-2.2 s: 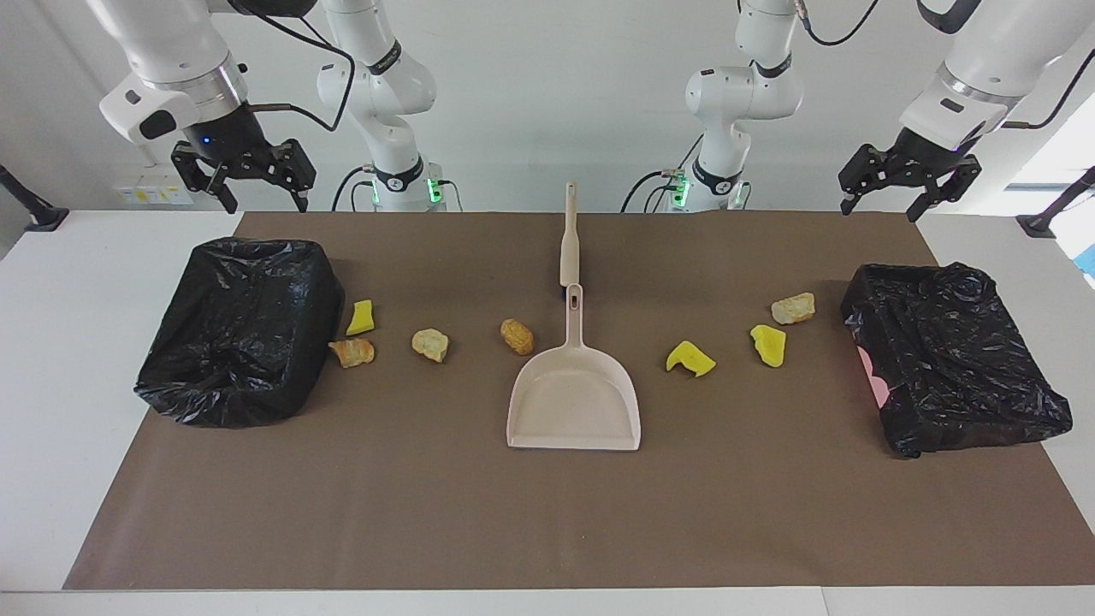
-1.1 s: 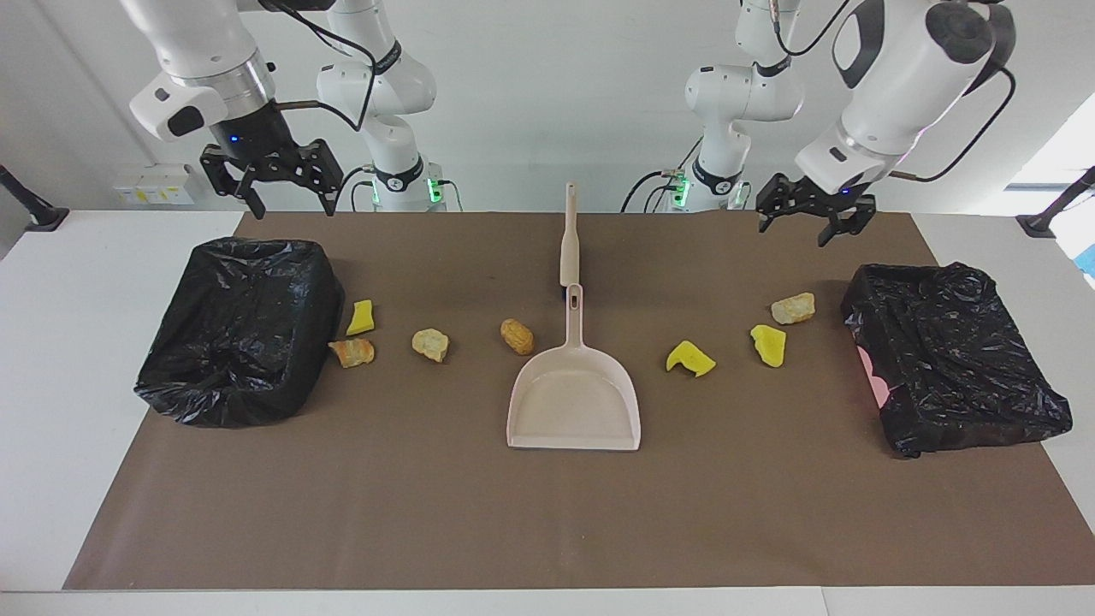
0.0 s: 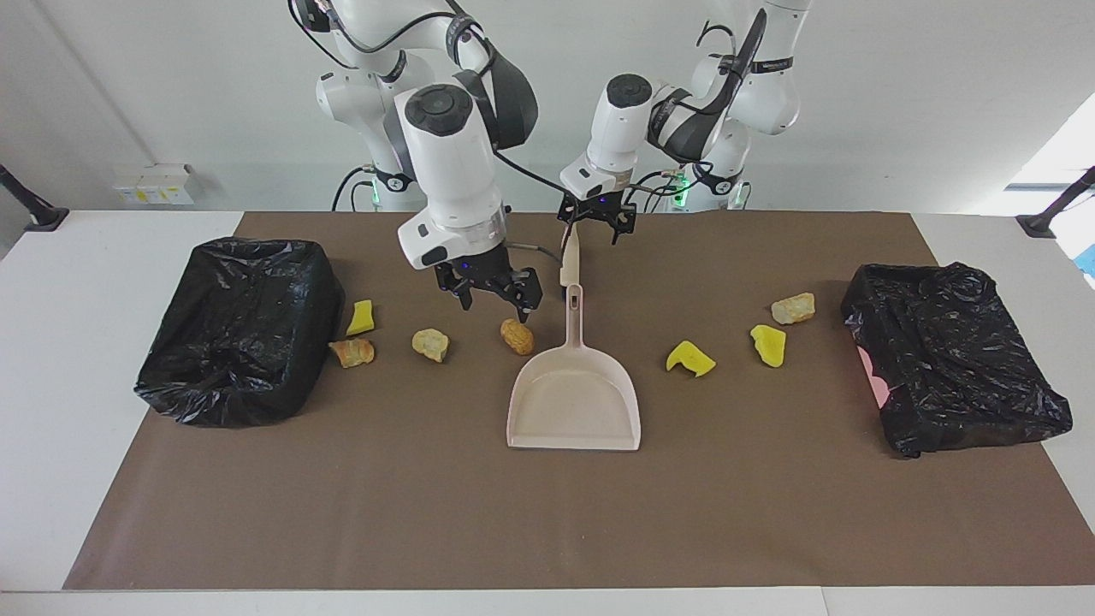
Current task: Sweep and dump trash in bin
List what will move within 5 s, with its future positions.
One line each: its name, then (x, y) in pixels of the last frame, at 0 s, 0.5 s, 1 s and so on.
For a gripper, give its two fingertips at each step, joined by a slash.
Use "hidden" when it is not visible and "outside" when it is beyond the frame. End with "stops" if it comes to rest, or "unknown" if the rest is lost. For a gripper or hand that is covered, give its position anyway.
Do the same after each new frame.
beige dustpan: (573, 388) (573, 388) (573, 388) (573, 388) (573, 388) (573, 388) (572, 389) (557, 392) (572, 394) (586, 377) (595, 352)
beige hand brush: (570, 243) (570, 243) (570, 243) (579, 255) (625, 267) (671, 284) (715, 300) (729, 308) (741, 314) (781, 305) (820, 290)
robot's left gripper: (569, 233)/(609, 241) (546, 209)/(584, 216) (553, 214)/(577, 218) (571, 229)/(582, 230) (614, 228)/(625, 229) (673, 248)/(685, 248) (708, 262)/(720, 262) (721, 267)/(733, 267) (725, 272)/(737, 272) (753, 267)/(765, 265) (798, 258)/(809, 253)
robot's right gripper: (469, 306)/(521, 318) (508, 312)/(557, 326) (506, 315)/(556, 329) (509, 319)/(558, 332) (529, 320)/(577, 332) (551, 315)/(596, 325) (557, 315)/(586, 320) (554, 321)/(579, 324) (555, 325)/(571, 325) (526, 310)/(541, 303) (531, 302)/(541, 291)

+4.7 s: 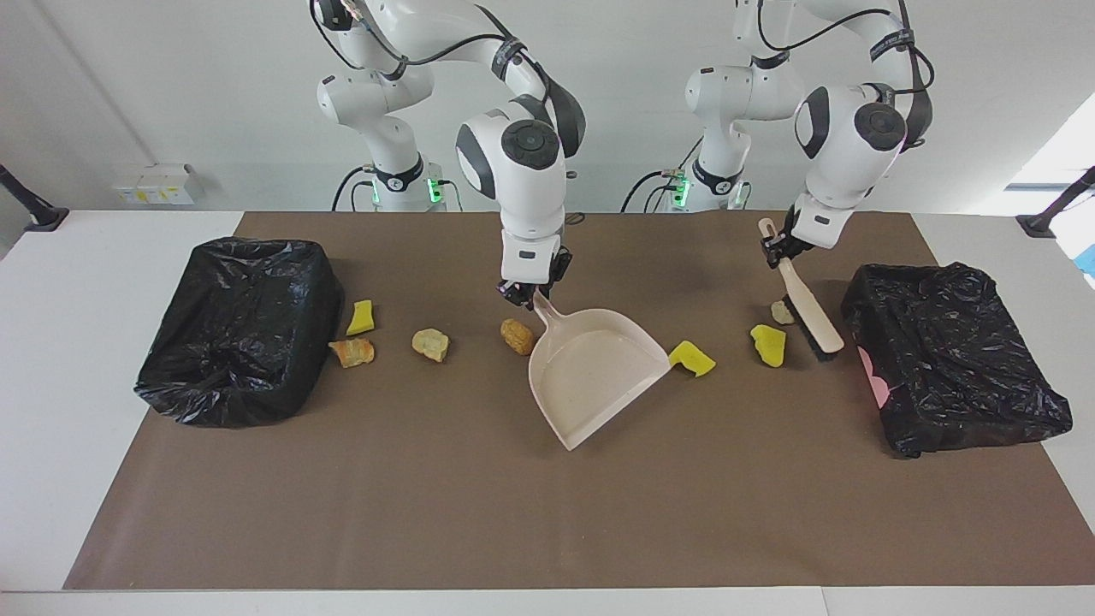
beige dustpan: (590, 366) (599, 340) (584, 326) stops
beige hand brush: (804, 298) (834, 283) (813, 266) (770, 294) (735, 319) (755, 337) (768, 373) (722, 367) (663, 342) (610, 318) (633, 328)
curved yellow sponge piece: (690, 358) (690, 358) (690, 358) (690, 358) (673, 360) (666, 361) (666, 361) (652, 355) (620, 327) (588, 301) (586, 316)
thick yellow sponge piece: (768, 344) (768, 344) (768, 344) (757, 357) (719, 380) (705, 390) (705, 390) (683, 381) (634, 348) (584, 327) (590, 343)
oblong pale bread piece: (792, 308) (792, 308) (792, 308) (750, 328) (707, 344) (696, 349) (696, 349) (687, 344) (647, 319) (620, 299) (622, 307)
robot's left gripper: (777, 265)/(788, 261) (797, 247)/(807, 242) (779, 236)/(789, 231) (740, 264)/(750, 261) (709, 286)/(721, 286) (739, 292)/(751, 292) (756, 330)/(769, 331) (718, 321)/(730, 323) (656, 295)/(667, 298) (607, 271)/(618, 275) (628, 282)/(640, 285)
robot's right gripper: (530, 307)/(542, 298) (529, 293)/(538, 282) (518, 291)/(524, 281) (516, 301)/(521, 290) (521, 307)/(526, 296) stops

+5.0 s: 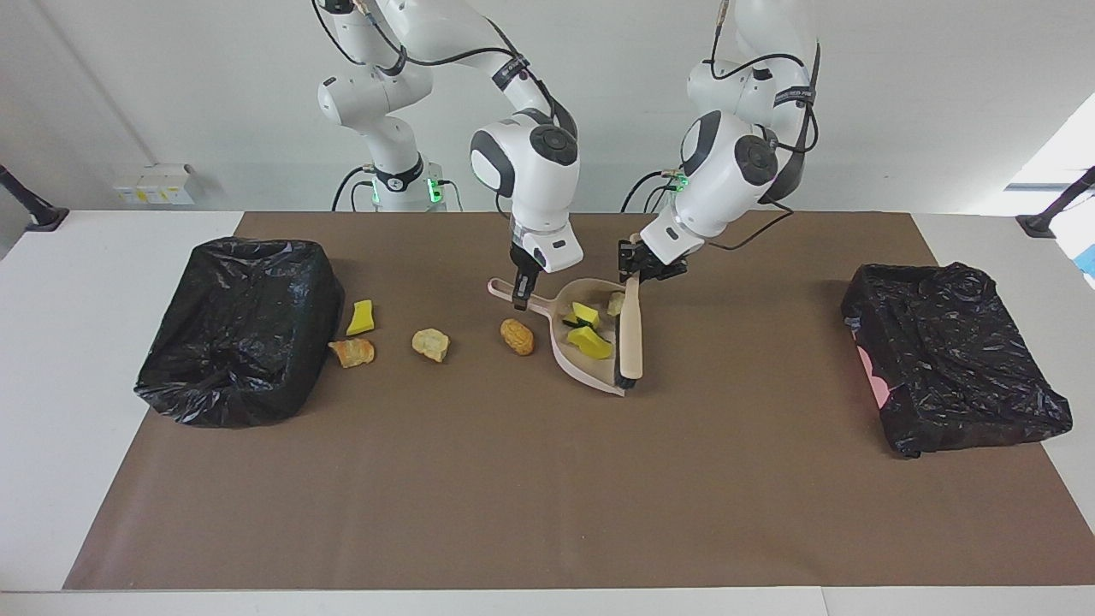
beige dustpan: (585, 330) (595, 336) (601, 343) (563, 347) (459, 338) (343, 323) (307, 318) (299, 318) (298, 318) (289, 318) (274, 317)
beige hand brush: (630, 327) (672, 337) (736, 335) (722, 324) (672, 300) (620, 272) (611, 268) (599, 260) (594, 255) stops
curved yellow sponge piece: (585, 315) (593, 322) (597, 324) (559, 327) (455, 320) (339, 307) (304, 303) (298, 303) (296, 303) (288, 301) (273, 300)
thick yellow sponge piece: (589, 342) (600, 348) (603, 353) (563, 357) (459, 351) (342, 338) (306, 334) (299, 334) (298, 334) (288, 332) (272, 332)
oblong pale bread piece: (621, 306) (633, 315) (644, 320) (608, 324) (505, 315) (389, 301) (354, 299) (347, 299) (345, 299) (339, 299) (325, 299)
robot's left gripper: (625, 281)/(636, 284) (681, 293)/(694, 295) (714, 287)/(726, 287) (690, 274)/(702, 274) (638, 254)/(649, 253) (600, 235)/(611, 234) (593, 236)/(604, 235) (579, 224)/(589, 224) (576, 223)/(591, 223) (583, 231)/(622, 231) (638, 271)/(681, 270)
robot's right gripper: (521, 308)/(524, 297) (533, 315)/(538, 304) (532, 313)/(538, 303) (470, 316)/(479, 304) (362, 309)/(371, 296) (252, 299)/(262, 286) (218, 294)/(229, 280) (211, 292)/(222, 278) (209, 292)/(221, 278) (192, 288)/(205, 275) (147, 273)/(161, 260)

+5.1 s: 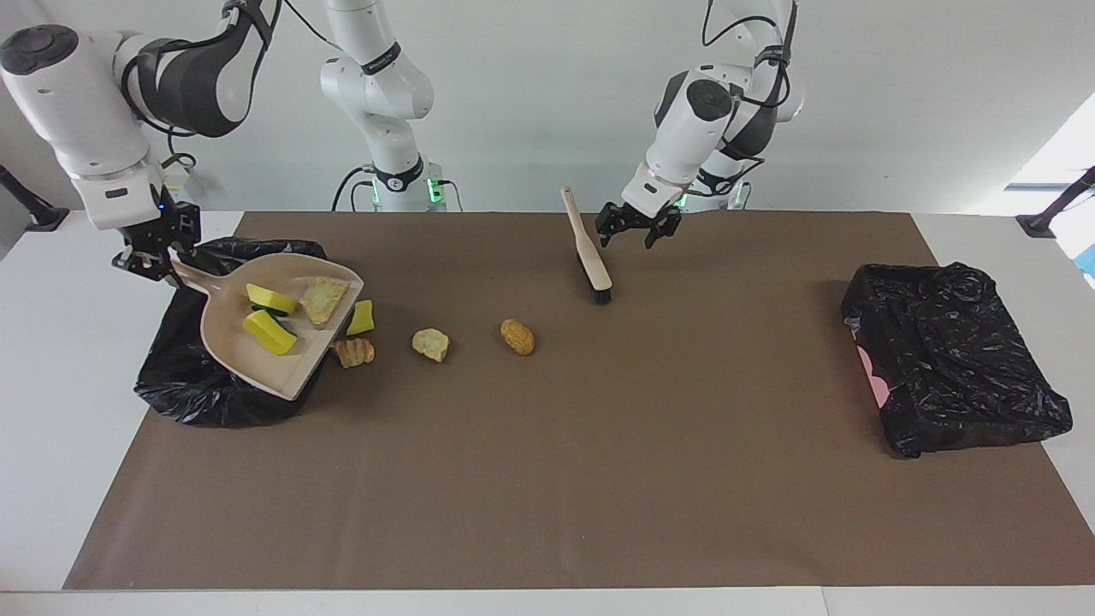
beige dustpan: (270, 317) (227, 303) (192, 293) (187, 292) (166, 277) (146, 267) (157, 266) (201, 280) (251, 302) (383, 340) (512, 377)
curved yellow sponge piece: (270, 299) (226, 283) (194, 281) (215, 300) (245, 312) (258, 317) (258, 317) (258, 317) hidden (258, 317) (258, 317)
thick yellow sponge piece: (269, 332) (226, 315) (205, 312) (223, 333) (242, 345) (250, 351) (250, 351) (250, 351) hidden (250, 351) (250, 351)
oblong pale bread piece: (322, 299) (279, 286) (245, 278) (256, 291) (279, 299) (289, 303) (289, 303) (289, 303) hidden (289, 303) (289, 303)
robot's left gripper: (650, 279)/(694, 278) (714, 300)/(763, 300) (786, 297)/(842, 300) (816, 282)/(875, 284) (814, 272)/(874, 273) stops
robot's right gripper: (131, 266)/(145, 253) (96, 249)/(108, 236) (85, 249)/(98, 236) (94, 238)/(108, 225) (90, 209)/(105, 197) (54, 179)/(72, 169) (71, 177)/(90, 169) (152, 208)/(172, 200) (277, 246)/(297, 241) (412, 270)/(430, 268) (509, 293)/(526, 293)

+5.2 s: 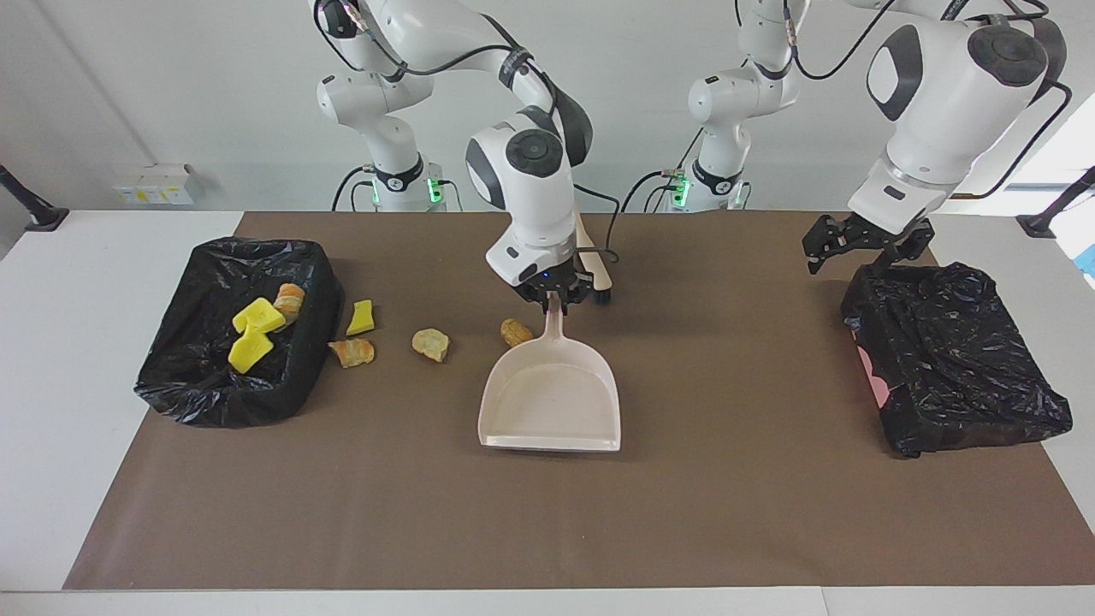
beige dustpan: (549, 390) (571, 405) (589, 416) stops
beige hand brush: (589, 252) hidden hidden (589, 252) (589, 252) (589, 252) (589, 252) (584, 251) (582, 246) (544, 246) (488, 253)
robot's left gripper: (816, 269)/(875, 271) (816, 269)/(875, 271) (816, 269)/(875, 271) (812, 270)/(872, 272) (752, 292)/(808, 297) (686, 325)/(739, 329) (634, 349)/(684, 352) (623, 354)/(673, 357) (608, 352)/(657, 357) (586, 347)/(631, 355) (586, 345)/(610, 351)
robot's right gripper: (544, 309)/(560, 310) (586, 337)/(602, 338) (574, 332)/(622, 334) (562, 284)/(611, 283) (557, 256)/(600, 249) (564, 234)/(603, 225) (557, 234)/(586, 227) (562, 228)/(572, 225) (563, 218)/(573, 215) (540, 203)/(552, 201) (483, 217)/(496, 217)

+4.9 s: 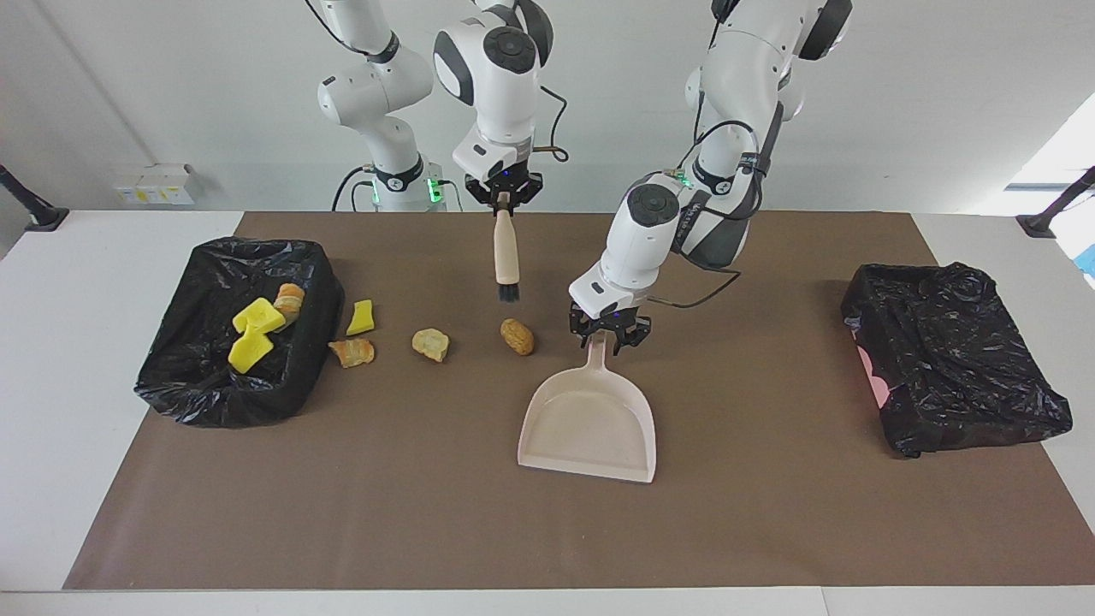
beige dustpan: (589, 416) (580, 412) (613, 420) (646, 428) (654, 409) (644, 381) (631, 363) (620, 346) (613, 338) (604, 333) (602, 330)
beige hand brush: (505, 246) (437, 275) (362, 296) (335, 284) (327, 285) (330, 294) (354, 304) (404, 314) (473, 307) (548, 290) (580, 281)
small yellow sponge piece: (361, 317) (361, 317) (361, 317) (361, 317) (361, 317) (361, 317) (379, 319) (419, 323) (490, 318) (558, 306) hidden
striped croissant piece: (352, 351) (352, 351) (352, 351) (352, 351) (352, 351) (352, 351) (372, 354) (417, 357) (494, 353) (570, 339) (571, 339)
small pale bread chunk: (429, 344) (429, 344) (429, 344) (429, 344) (429, 344) (429, 344) (430, 344) (444, 343) (514, 336) (591, 321) (602, 323)
golden brown nugget: (517, 335) (517, 335) (517, 335) (517, 335) (517, 335) (517, 335) (517, 335) (519, 335) (537, 328) (587, 300) (604, 301)
robot's left gripper: (584, 345)/(614, 351) (591, 341)/(606, 345) (652, 342)/(667, 350) (698, 362)/(712, 373) (721, 357)/(731, 371) (709, 339)/(716, 353) (695, 319)/(700, 333) (683, 313)/(687, 326) (674, 310)/(678, 323) stops
robot's right gripper: (495, 214)/(508, 214) (439, 234)/(453, 235) (361, 261)/(375, 263) (342, 235)/(355, 238) (337, 241)/(350, 245) (344, 253)/(356, 258) (363, 266)/(376, 269) (407, 271)/(419, 273) (476, 270)/(488, 269) (542, 253)/(553, 251) (562, 240)/(574, 236)

